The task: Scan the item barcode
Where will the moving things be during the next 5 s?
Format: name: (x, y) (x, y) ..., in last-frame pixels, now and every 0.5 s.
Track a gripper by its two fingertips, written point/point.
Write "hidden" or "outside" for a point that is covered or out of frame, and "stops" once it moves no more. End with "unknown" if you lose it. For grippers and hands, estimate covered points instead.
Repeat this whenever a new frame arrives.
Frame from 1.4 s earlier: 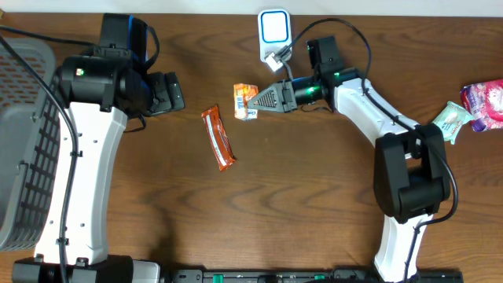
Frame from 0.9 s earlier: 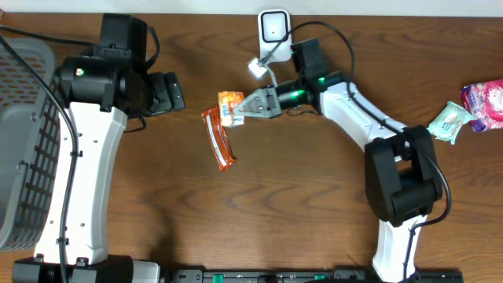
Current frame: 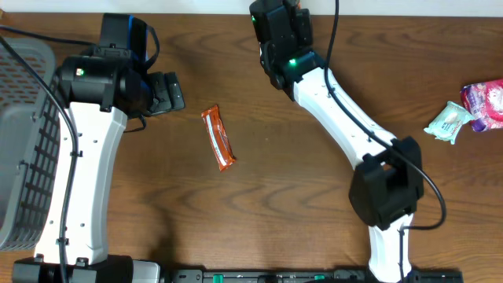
small orange packet: (295, 4) hidden hidden hidden (444, 99) hidden (444, 99) stops
red snack bar: (219, 138) (219, 138) (219, 138) (219, 138) (219, 138) (219, 138) (219, 138) (219, 138) (214, 138) (237, 136) (238, 136)
right gripper: (289, 6)/(299, 6) (336, 19)/(346, 19) (384, 32)/(394, 32) (427, 51)/(437, 50) (434, 94)/(450, 95) (359, 72)/(392, 87) (266, 95)/(302, 103) (211, 124)/(246, 124) (217, 128)/(227, 129) (242, 119)/(251, 119) (238, 123)/(251, 123)

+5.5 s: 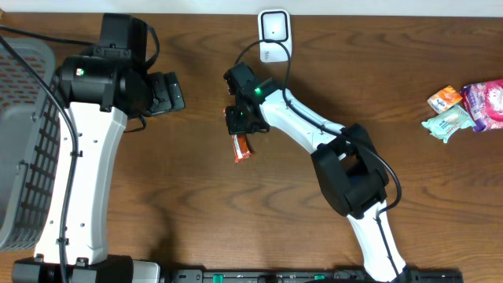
red snack bar: (237, 134) (288, 107) (302, 114) (312, 120) (312, 120) (302, 123) (287, 118) (269, 118) (261, 119) (262, 109) (265, 84)
right gripper: (233, 124)/(241, 124) (283, 104)/(291, 101) (275, 115)/(289, 102) (279, 117)/(298, 102) (322, 98)/(342, 97) (305, 115)/(315, 115) (287, 112)/(293, 112) (267, 110)/(274, 111) (261, 105)/(271, 106) (263, 93)/(276, 94) (264, 75)/(275, 76)

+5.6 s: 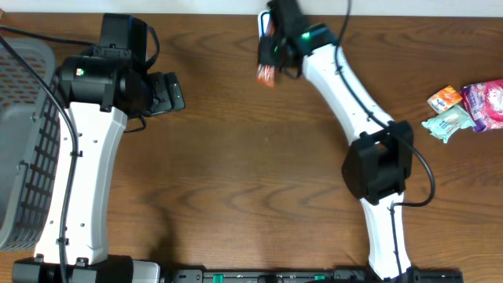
red snack bar: (268, 53) (280, 19) (309, 29) (374, 59) (447, 90) (437, 86) (427, 83) stops
right gripper: (265, 53)/(273, 54) (276, 22)/(284, 24) (306, 30)/(314, 32) (380, 52)/(393, 57) (464, 75)/(483, 85) (444, 98)/(473, 109) (424, 121)/(462, 133) (392, 187)/(435, 199) (385, 203)/(428, 214) (378, 191)/(422, 197) (368, 175)/(413, 177)

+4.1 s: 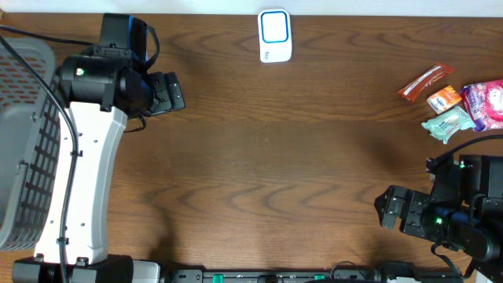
left gripper: (169, 96)/(130, 98) (169, 96)/(130, 98) (169, 96)/(130, 98) (169, 96)/(130, 98) (169, 96)/(130, 98) (169, 96)/(130, 98) (169, 96)/(130, 98) (169, 96)/(130, 98) (169, 97)/(129, 99) (168, 99)/(129, 101) (167, 124)/(127, 129)
right gripper: (385, 203)/(428, 214) (376, 188)/(420, 193) (366, 172)/(412, 172) (357, 157)/(403, 152) (360, 159)/(407, 155) stops

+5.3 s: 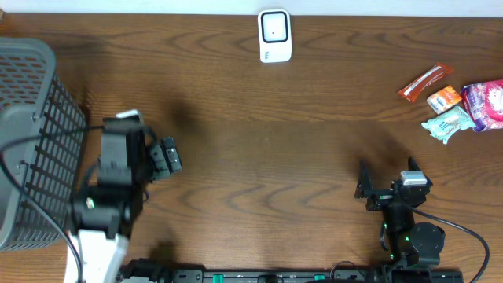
left gripper: (168, 149)/(126, 157) (169, 148)/(126, 156) (166, 147)/(122, 155) (165, 149)/(120, 154) (175, 155)/(130, 155) (177, 159)/(133, 158) stops

